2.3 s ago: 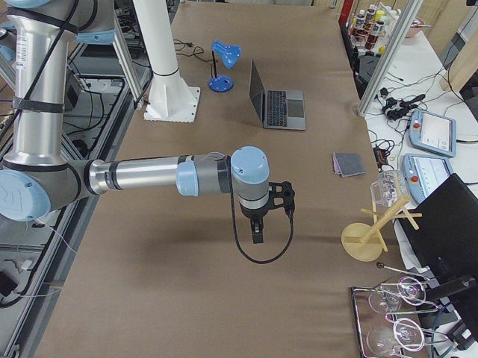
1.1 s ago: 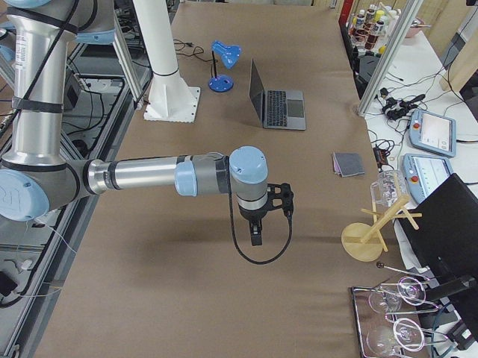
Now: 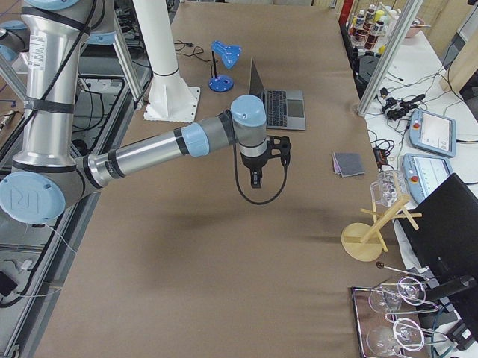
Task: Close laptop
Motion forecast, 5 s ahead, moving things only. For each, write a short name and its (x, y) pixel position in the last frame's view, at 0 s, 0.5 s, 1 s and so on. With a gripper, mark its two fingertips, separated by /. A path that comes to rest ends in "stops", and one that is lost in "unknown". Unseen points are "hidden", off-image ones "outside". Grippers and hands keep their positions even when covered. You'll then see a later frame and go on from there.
robot's left gripper: outside (256, 14)/(256, 14) (244, 40)/(244, 40) (243, 52)/(243, 52) (246, 57)/(246, 57) (248, 63)/(248, 63) (250, 64)/(250, 64) (260, 64)/(260, 64) (274, 65)/(274, 65) (286, 69)/(286, 69) (294, 75)/(294, 75)
robot's right gripper: (259, 175)/(259, 188) (251, 128)/(251, 128) (236, 99)/(236, 99) (232, 94)/(232, 94) (240, 96)/(240, 96) (247, 98)/(247, 98) (254, 96)/(254, 96) (265, 96)/(265, 96) (275, 98)/(275, 98) (288, 103)/(288, 103) (295, 107)/(295, 107)

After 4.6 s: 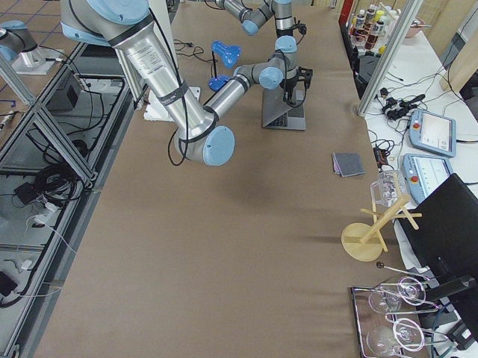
robot's left gripper: (287, 69)/(287, 69) (295, 76)/(295, 76) (301, 82)/(301, 82) (300, 87)/(300, 87) (299, 89)/(299, 89) (298, 85)/(299, 85) (293, 56)/(295, 60) (287, 27)/(287, 31) (282, 8)/(280, 13) outside/(270, 1) outside
robot's right gripper: (289, 104)/(289, 104) (296, 108)/(296, 108) (299, 113)/(299, 113) (299, 118)/(299, 118) (298, 119)/(298, 119) (303, 111)/(302, 114) (309, 110)/(304, 125) (307, 135)/(304, 155) (290, 170)/(291, 193) (273, 209)/(276, 234) (266, 223)/(270, 249)

